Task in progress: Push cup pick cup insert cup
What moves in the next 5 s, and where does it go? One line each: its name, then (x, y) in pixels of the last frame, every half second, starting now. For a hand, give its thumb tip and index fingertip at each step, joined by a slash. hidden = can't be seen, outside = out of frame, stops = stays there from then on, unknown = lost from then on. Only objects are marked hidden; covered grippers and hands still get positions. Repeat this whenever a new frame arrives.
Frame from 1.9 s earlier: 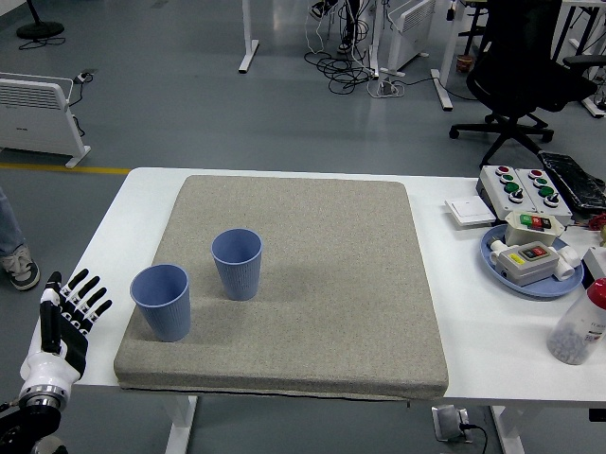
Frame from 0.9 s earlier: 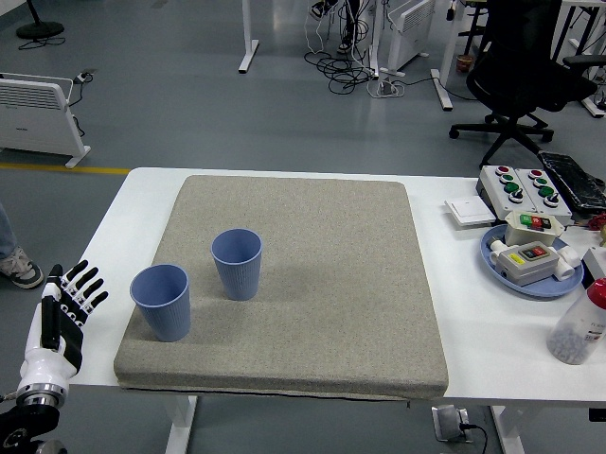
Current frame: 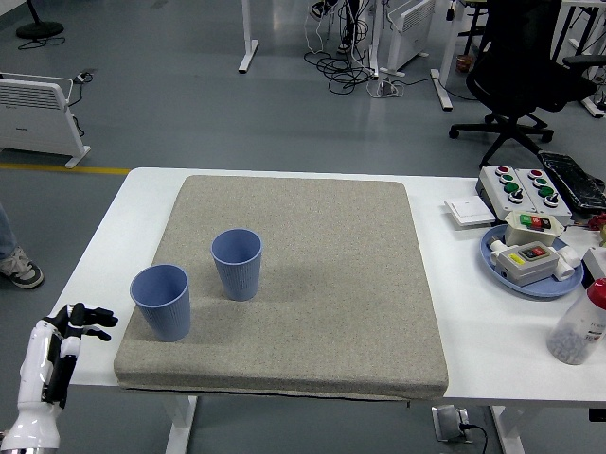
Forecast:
blue ribbed cup: (162, 303) (162, 303) (162, 303) (162, 301) (166, 295) (173, 284) (179, 271) (184, 260) (185, 252) (186, 246) (186, 245)
white and black robot hand: (79, 305)/(112, 313) (151, 326)/(173, 335) (168, 326)/(185, 337) (168, 326)/(183, 335) (175, 320)/(188, 330) (186, 308)/(198, 318) (197, 292)/(208, 303) (206, 279)/(215, 290) (210, 270)/(218, 281) (207, 263)/(215, 273) (195, 255)/(203, 263)

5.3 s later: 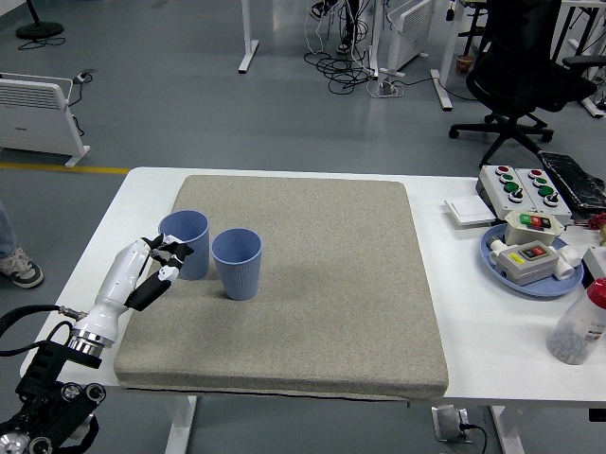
blue ribbed cup: (238, 264) (238, 264) (238, 264) (237, 264) (236, 263) (239, 262) (251, 249) (229, 200) (196, 181) (178, 192) (176, 200)
white and black robot hand: (185, 245)/(193, 251) (259, 233)/(253, 191) (254, 284)/(259, 209) (247, 281)/(264, 216) (241, 278)/(260, 227) (245, 276)/(262, 228) (256, 264)/(275, 215) (235, 216)/(251, 163) (203, 196)/(216, 142) (186, 205)/(196, 155) (185, 212)/(194, 163)

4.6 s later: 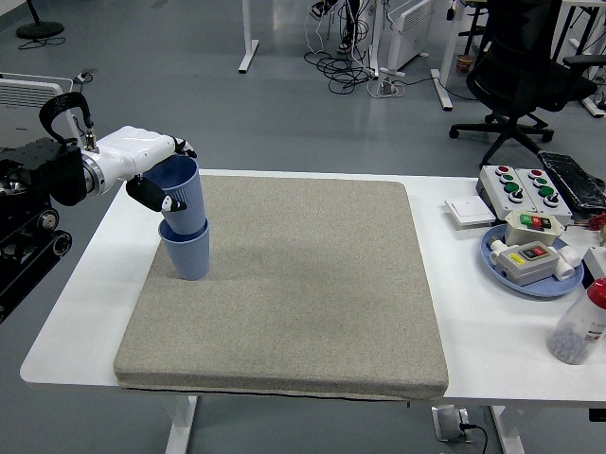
blue ribbed cup: (178, 194) (176, 201) (182, 220) (184, 234) stops
white and black robot hand: (186, 206)/(196, 156) (185, 214)/(193, 165) (187, 221)/(196, 165) (194, 220)/(196, 156) (172, 169)/(158, 132) (111, 159)/(117, 154) (78, 208)/(106, 209) (83, 237)/(112, 239) (87, 240)/(114, 241) (84, 236)/(109, 236) (83, 235)/(107, 234)

